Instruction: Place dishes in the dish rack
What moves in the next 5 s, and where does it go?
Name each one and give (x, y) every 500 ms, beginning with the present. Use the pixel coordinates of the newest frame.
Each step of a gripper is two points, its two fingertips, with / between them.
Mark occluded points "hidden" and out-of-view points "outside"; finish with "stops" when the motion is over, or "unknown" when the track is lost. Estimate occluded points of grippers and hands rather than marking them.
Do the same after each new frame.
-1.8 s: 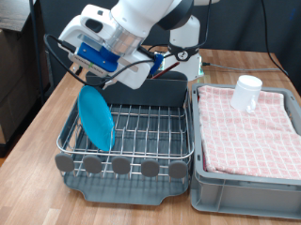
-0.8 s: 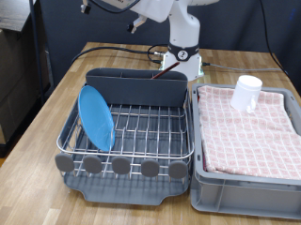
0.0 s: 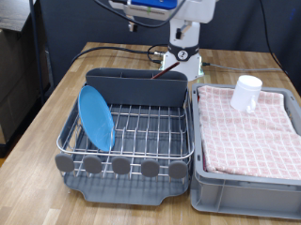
gripper: (134, 32)/(172, 39) (174, 35)/(211, 42) (200, 35)/(235, 39) (210, 41)/(245, 44) (241, 50)/(276, 53) (251, 65)/(284, 67) (245, 83)/(275, 84) (243, 85)/(273, 86) (243, 94)/(273, 95) (242, 99)/(271, 100) (240, 103)/(268, 102)

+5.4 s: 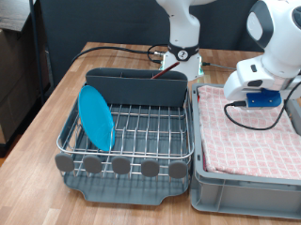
white mug: (246, 94) (246, 93) (247, 91) (248, 86) (245, 83) (232, 82) (217, 86) (209, 94) (202, 105) (195, 116) (191, 131)
gripper: (240, 105)/(265, 105) (248, 106)/(256, 105) (250, 102)/(253, 102) (253, 96)/(256, 96) (250, 92)/(253, 93) (235, 90)/(238, 90) (216, 93)/(219, 94) (211, 98)/(214, 99) (205, 108)/(209, 108) (198, 123)/(202, 124) (194, 139)/(197, 139)

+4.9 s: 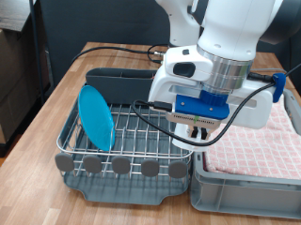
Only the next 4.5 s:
white mug: (191, 129) (190, 136) (184, 146) (182, 158) (180, 170) (178, 182) stops
gripper: (194, 137)/(198, 137) (192, 144)/(196, 144) (187, 152)/(190, 153) (183, 160)/(186, 160) (181, 164)/(184, 165) (177, 166)/(185, 167) (168, 161)/(199, 167) (167, 150)/(209, 157) (176, 123)/(220, 129) (181, 106)/(227, 114)

